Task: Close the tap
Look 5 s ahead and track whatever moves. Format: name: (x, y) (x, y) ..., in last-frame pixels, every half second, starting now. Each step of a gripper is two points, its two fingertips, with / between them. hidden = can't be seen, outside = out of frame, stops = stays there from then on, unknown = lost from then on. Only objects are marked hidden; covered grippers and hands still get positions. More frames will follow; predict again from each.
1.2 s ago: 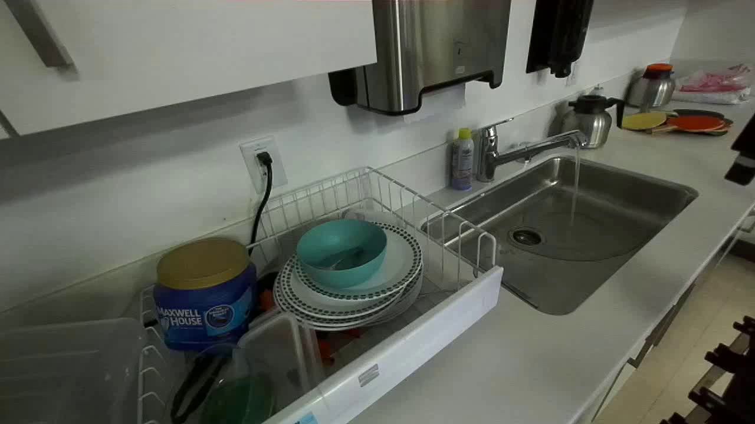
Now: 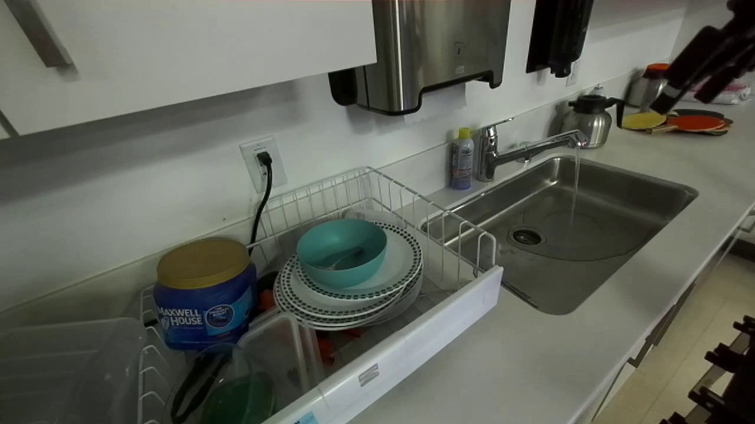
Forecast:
gripper: (698, 101)/(659, 111) (649, 85)/(610, 94) (645, 83)/(606, 93) (599, 75)/(565, 89) (575, 74)/(543, 88) (571, 76)/(539, 89) (554, 91)/(522, 102) (546, 93)/(514, 101) (531, 103)/(513, 108) (515, 110)/(514, 110) (514, 110)/(514, 111)

